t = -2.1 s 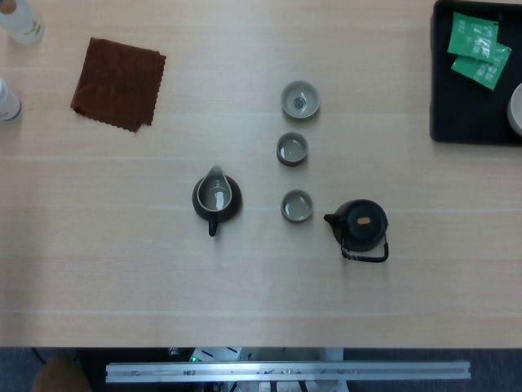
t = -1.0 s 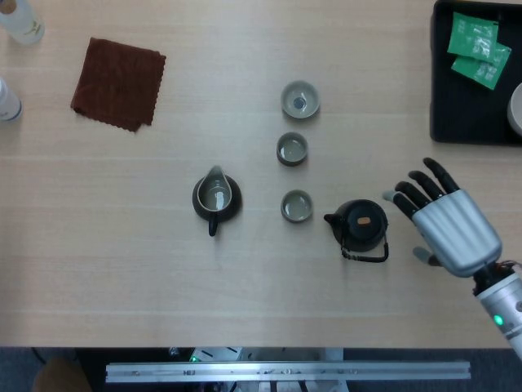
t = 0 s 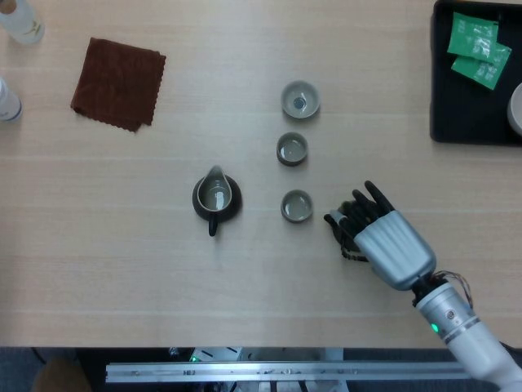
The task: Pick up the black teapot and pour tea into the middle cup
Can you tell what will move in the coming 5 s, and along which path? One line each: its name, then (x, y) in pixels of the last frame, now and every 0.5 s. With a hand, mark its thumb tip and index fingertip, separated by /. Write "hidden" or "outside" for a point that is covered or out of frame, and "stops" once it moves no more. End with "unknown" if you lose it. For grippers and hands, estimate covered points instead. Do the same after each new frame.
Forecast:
five-fingered robot hand: (371, 261)/(330, 214) (376, 254)/(336, 194) (376, 232)/(351, 168) (370, 223)/(356, 177) (365, 209)/(363, 180) (365, 209)/(357, 181) (359, 213)/(350, 188) (353, 219)/(346, 198) (356, 216)/(351, 198) (360, 212)/(354, 203) (362, 211)/(356, 203)

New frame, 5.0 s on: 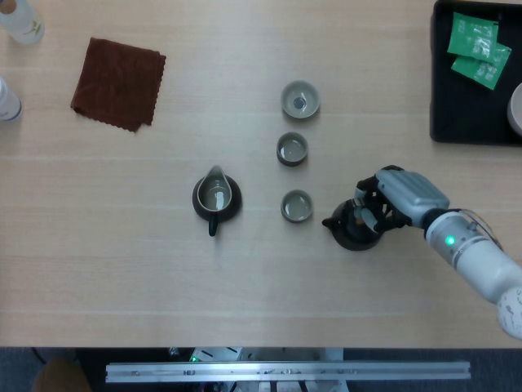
black teapot: (356, 224) (356, 224) (353, 221) (351, 217) (353, 214) (359, 214) (370, 206) (371, 198) (380, 184) (403, 171) (389, 167)
five-fingered robot hand: (362, 211)/(356, 203) (363, 211)/(357, 204) (347, 234)/(356, 204) (341, 227)/(359, 205) (339, 220)/(363, 204) (342, 217)/(368, 201) (344, 207)/(375, 194) (349, 188)/(382, 186) (362, 168)/(388, 175) (375, 153)/(394, 163) (360, 153)/(376, 159)

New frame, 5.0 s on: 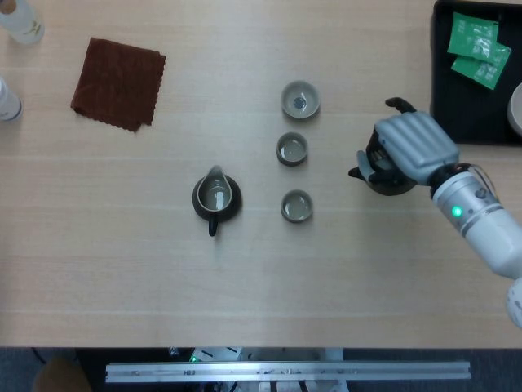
black teapot: (389, 167) (367, 159) (348, 141) (334, 133) (331, 131) (333, 127) (335, 124) (335, 124) (337, 127) (340, 131) (381, 143)
five-fingered robot hand: (360, 153)/(376, 159) (332, 155)/(350, 157) (310, 139)/(328, 141) (294, 132)/(312, 135) (285, 133)/(303, 135) (287, 129)/(306, 131) (289, 127)/(308, 129) (289, 127)/(308, 129) (295, 127)/(313, 130) (307, 127)/(324, 131) (358, 129)/(376, 137)

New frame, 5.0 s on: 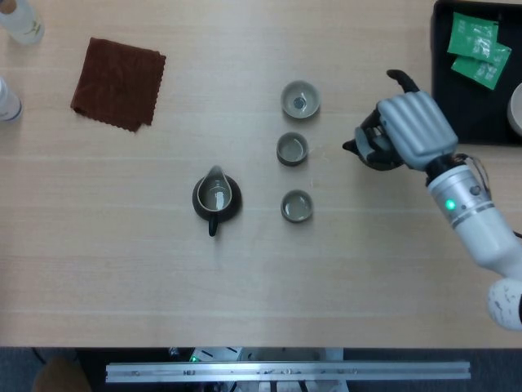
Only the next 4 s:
black teapot: (381, 143) (395, 166) (387, 178) (381, 184) (378, 187) (375, 188) stops
five-fingered robot hand: (358, 129)/(376, 137) (374, 154)/(392, 160) (368, 169)/(385, 172) (364, 177)/(380, 178) (363, 182)/(377, 182) (360, 193)/(369, 176) (363, 202)/(364, 161) (403, 184)/(398, 138) (490, 174)/(486, 125)

